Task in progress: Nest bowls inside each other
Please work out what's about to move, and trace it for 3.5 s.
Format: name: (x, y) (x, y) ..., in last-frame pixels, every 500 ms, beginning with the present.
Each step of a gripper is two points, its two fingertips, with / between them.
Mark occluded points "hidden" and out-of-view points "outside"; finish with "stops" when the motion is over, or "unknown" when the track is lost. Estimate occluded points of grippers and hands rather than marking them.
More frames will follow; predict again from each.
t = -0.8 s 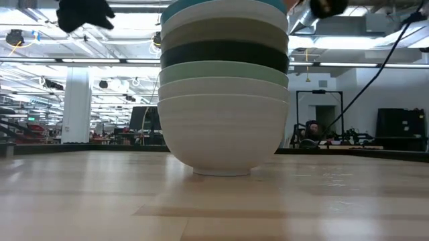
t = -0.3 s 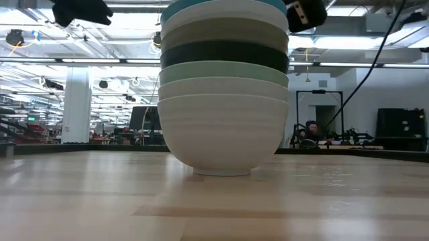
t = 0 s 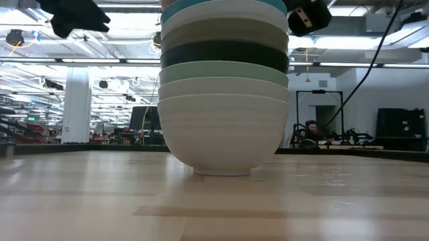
orange bowl: (224, 34) (214, 36) stops
teal bowl: (224, 46) (214, 48) stops
white bowl: (225, 58) (214, 60) stops
tan bowl: (225, 73) (214, 74) stops
black bowl: (225, 91) (214, 92) stops
light green bowl: (224, 108) (213, 108) stops
cream bowl: (224, 121) (212, 121) stops
cream bowl: (223, 134) (212, 134) stops
robot's left gripper: (109, 30)/(110, 23) (105, 21)/(105, 14) outside outside outside (106, 20)/(96, 8) (112, 57)/(104, 50) (112, 58)/(104, 51)
robot's right gripper: (260, 19)/(264, 25) (254, 8)/(265, 21) outside outside outside (342, 23)/(329, 31) (345, 93)/(332, 104) (345, 94)/(333, 104)

